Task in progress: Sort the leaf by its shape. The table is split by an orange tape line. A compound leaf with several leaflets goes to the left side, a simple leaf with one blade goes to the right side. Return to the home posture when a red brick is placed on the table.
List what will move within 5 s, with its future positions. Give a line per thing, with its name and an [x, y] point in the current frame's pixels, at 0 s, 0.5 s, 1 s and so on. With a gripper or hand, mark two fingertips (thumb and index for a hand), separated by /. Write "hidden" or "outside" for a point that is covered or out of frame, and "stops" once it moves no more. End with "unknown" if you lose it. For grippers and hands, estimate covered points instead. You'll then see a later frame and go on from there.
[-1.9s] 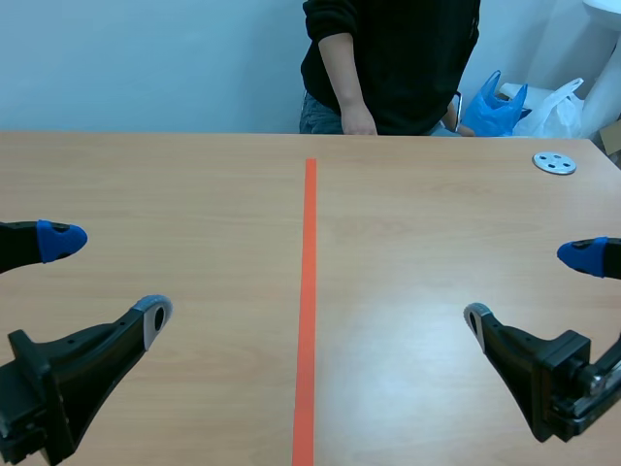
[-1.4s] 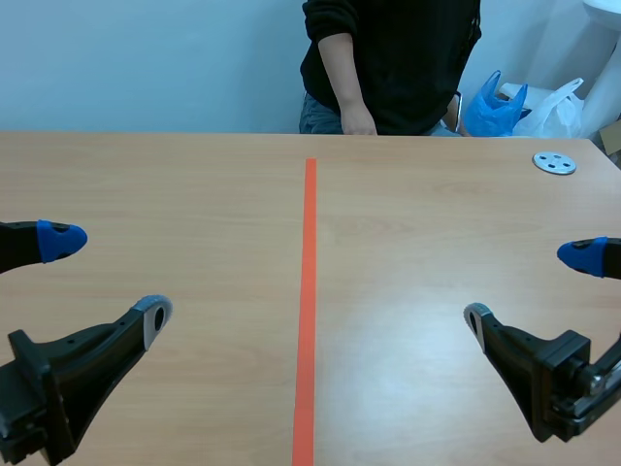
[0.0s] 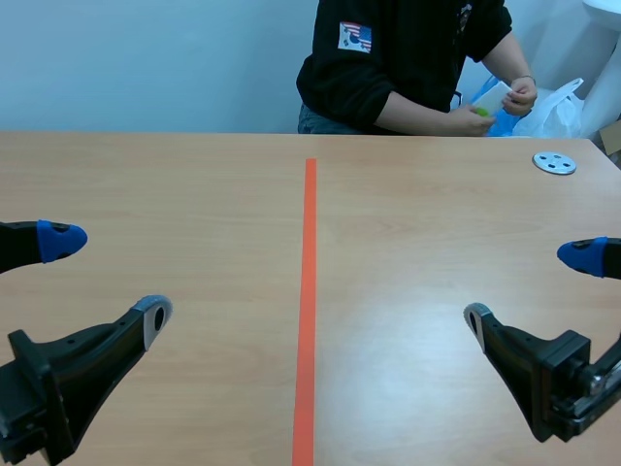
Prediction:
white card with a sprig of oval leaflets: [491, 101] [437, 125] [308, 310] [308, 311] [308, 311] [308, 311] [308, 311] [307, 310] [322, 287] [404, 209] [464, 223]
hand on the left: [488, 115]/[496, 120] [426, 138]/[422, 149] [333, 299]/[281, 309] [376, 192]/[286, 214] [360, 134]/[350, 144] stops
hand on the right: [508, 94]/[504, 101] [461, 146]/[470, 153] outside outside outside outside outside outside [518, 122]/[521, 129] outside outside
robot's right gripper: [475, 317]/[560, 262] [475, 317]/[560, 262] [475, 317]/[560, 262] [476, 324]/[559, 269] [415, 328]/[484, 278] [330, 340]/[390, 293] [277, 335]/[334, 284] [292, 314]/[308, 299] [300, 289]/[304, 285] [420, 192]/[425, 190] [521, 223]/[525, 222]

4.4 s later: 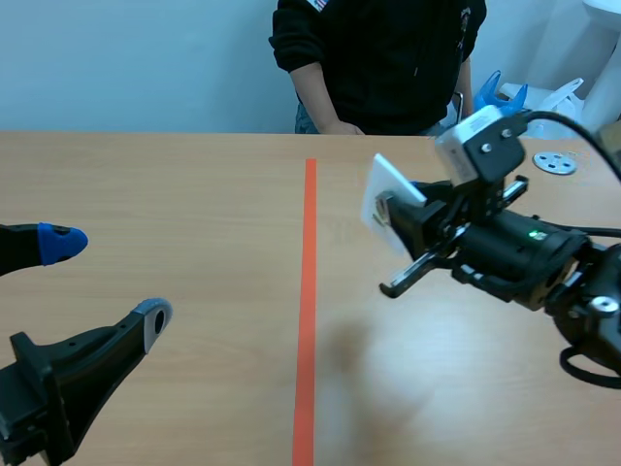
white card with a sprig of oval leaflets: [392, 206] [452, 220] [512, 234] [560, 246] stops
white card with a deeply lobed leaf: hidden hidden hidden [521, 129] hidden hidden hidden hidden [412, 111] [329, 237] [308, 292]
hand on the left: [365, 135]/[355, 145] [363, 135]/[353, 144] [361, 134]/[352, 144] [359, 134]/[350, 144] [358, 134]/[350, 144] [358, 134]/[349, 144] [358, 134]/[349, 144] [361, 135]/[353, 143] [400, 124]/[395, 133] [331, 226]/[307, 255] [345, 272]/[255, 289]
hand on the right: outside outside outside [517, 116]/[524, 123] outside outside outside [449, 142]/[456, 150] [435, 113]/[432, 123] outside outside
robot's right gripper: [383, 202]/[388, 199] [517, 208]/[522, 206] [541, 213]/[546, 213] [554, 234]/[566, 233] [522, 221]/[580, 220] [566, 155]/outside [509, 242]/[586, 208] [484, 265]/[559, 234] stops

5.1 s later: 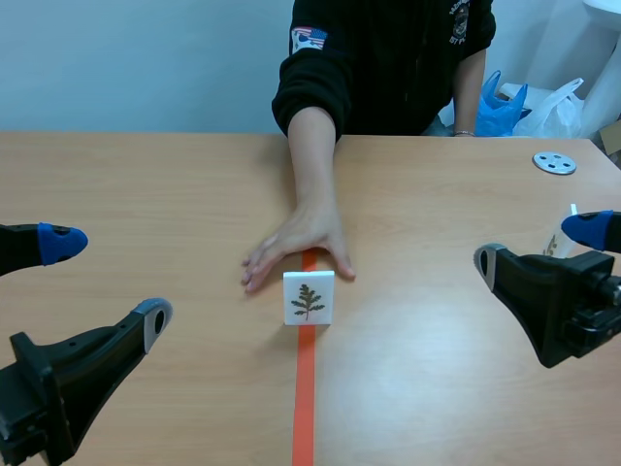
white card with a deeply lobed leaf: [309, 298] [309, 298] [309, 298] [309, 298] [309, 298] [305, 300] [330, 254] [405, 227] [497, 247] [540, 264] [540, 276]
tall white card with a narrow long-stemmed leaf: hidden hidden hidden hidden hidden hidden [501, 134] [510, 130] [511, 134] [539, 117] [471, 120]
white card with a round leaf: hidden hidden hidden hidden hidden hidden hidden hidden hidden [560, 91] [509, 125]
hand on the left: [353, 277]/[248, 290] [353, 156]/[317, 167] [360, 134]/[348, 143] [365, 135]/[355, 144] [366, 135]/[356, 145] [367, 135]/[358, 146] [368, 135]/[358, 147] [368, 135]/[358, 147] [369, 135]/[359, 147] [369, 135]/[360, 146] [385, 130]/[376, 138]
hand on the right: outside [454, 146]/[462, 153] [508, 123]/[513, 129] outside [464, 134]/[470, 139] [465, 139]/[471, 143] [478, 137]/[490, 134] [497, 128]/[511, 122] [507, 127]/[521, 122] [535, 100]/[550, 95] [490, 111]/[507, 125]
robot's right gripper: [484, 260]/[562, 231] [457, 275]/[533, 238] [382, 298]/[441, 255] [317, 307]/[365, 255] [290, 327]/[322, 283] [303, 311]/[312, 299] [319, 279]/[323, 275] [433, 226]/[438, 225] [522, 251]/[528, 251] [539, 262]/[544, 262] [533, 277]/[549, 276]

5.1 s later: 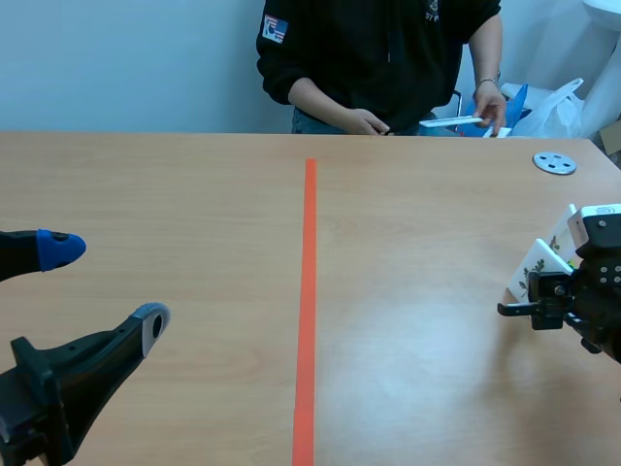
tall white card with a narrow long-stemmed leaf: [451, 122] [412, 126] [411, 125] [411, 127] [398, 130] [330, 147] [312, 263] stops
white card with a round leaf: [497, 134] [467, 138] [467, 137] hidden hidden hidden hidden hidden hidden hidden hidden
hand on the left: [389, 128]/[380, 136] [387, 132]/[381, 140] [391, 130]/[384, 138] [392, 131]/[385, 139] [380, 135]/[374, 146] [321, 163]/[324, 187] [318, 264]/[294, 276] [338, 192]/[321, 203] [353, 134]/[343, 145] stops
hand on the right: [476, 116]/[494, 135] [441, 120]/[458, 135] [443, 119]/[460, 135] [459, 125]/[474, 137] [469, 130]/[482, 139] outside outside outside outside outside outside
robot's left gripper: [74, 248]/[151, 303] [74, 248]/[151, 302] [74, 248]/[151, 302] [74, 241]/[151, 295] [74, 236]/[151, 290] [74, 236]/[151, 290] [75, 238]/[151, 292] [76, 244]/[152, 299] [86, 253]/[157, 315] [117, 220]/[188, 273] [171, 240]/[230, 285]
robot's right gripper: [530, 278]/[553, 277] [545, 226]/[586, 225] [518, 164]/[604, 137] [498, 203]/[576, 166] [498, 202]/[576, 167] [497, 206]/[574, 171] [478, 218]/[552, 183] [458, 231]/[531, 197] [444, 250]/[517, 215] [448, 255]/[521, 219] [449, 256]/[521, 218]

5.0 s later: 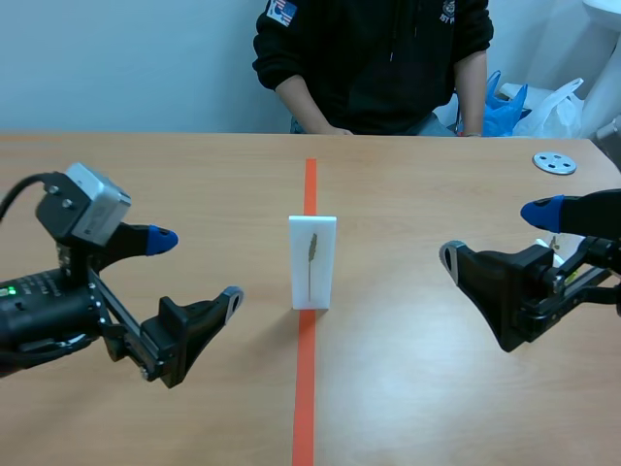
tall white card with a narrow long-stemmed leaf: [312, 262] [312, 262] [312, 262] [312, 262] [315, 266] [300, 262] [214, 225] [128, 188] [87, 202] [65, 225] [69, 228]
hand on the left: [352, 134]/[343, 145] [352, 134]/[343, 145] [352, 134]/[343, 145] [352, 134]/[343, 145] [352, 134]/[343, 145] [352, 134]/[343, 145] [352, 134]/[343, 145] [352, 134]/[343, 145] [352, 134]/[343, 145] [358, 133]/[349, 144] [389, 131]/[383, 139]
robot's left gripper: [171, 240]/[230, 285] [229, 234]/[278, 279] [277, 249]/[324, 296] [291, 242]/[336, 285] [304, 245]/[334, 272] [318, 257]/[319, 258] [285, 168]/[286, 169] [131, 155]/[133, 155] [64, 194]/[65, 194] [55, 213]/[57, 213] [47, 215]/[65, 213]
robot's right gripper: [449, 256]/[521, 218] [449, 257]/[522, 219] [450, 262]/[523, 222] [450, 263]/[523, 223] [450, 264]/[523, 223] [450, 264]/[523, 223] [459, 256]/[533, 217] [480, 242]/[556, 206] stops

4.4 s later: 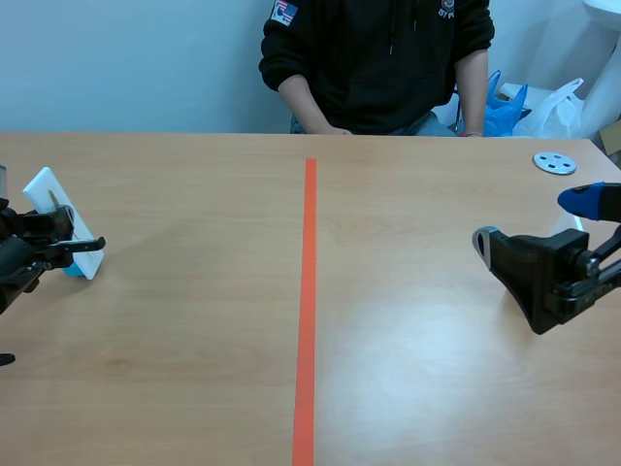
white card with a round leaf: hidden hidden [421, 134] [410, 113] [399, 93] [365, 132] [311, 247] [305, 294] stops
hand on the left: [352, 134]/[343, 145] [383, 132]/[376, 140] [414, 129]/[409, 136] [405, 113]/[405, 121] [396, 96]/[401, 106] [372, 135]/[364, 148] [336, 247]/[292, 262] [340, 276]/[286, 282] [361, 170]/[304, 182] outside outside
hand on the right: outside outside [420, 122]/[419, 131] [435, 131]/[438, 139] [451, 139]/[457, 147] [460, 144]/[469, 151] outside outside outside outside outside
robot's left gripper: [56, 209]/[58, 209] [50, 214]/[62, 213] [23, 188]/[77, 185] [39, 97]/[120, 110] [100, 190]/[182, 223] [99, 236]/[184, 268] [99, 234]/[184, 267] [98, 226]/[184, 258] [101, 229]/[186, 261] [108, 231]/[192, 269] [137, 239]/[206, 298]
robot's right gripper: [481, 241]/[558, 205] [481, 240]/[558, 205] [481, 239]/[558, 204] [484, 239]/[561, 204] [512, 231]/[592, 199] [510, 238]/[587, 208] stops

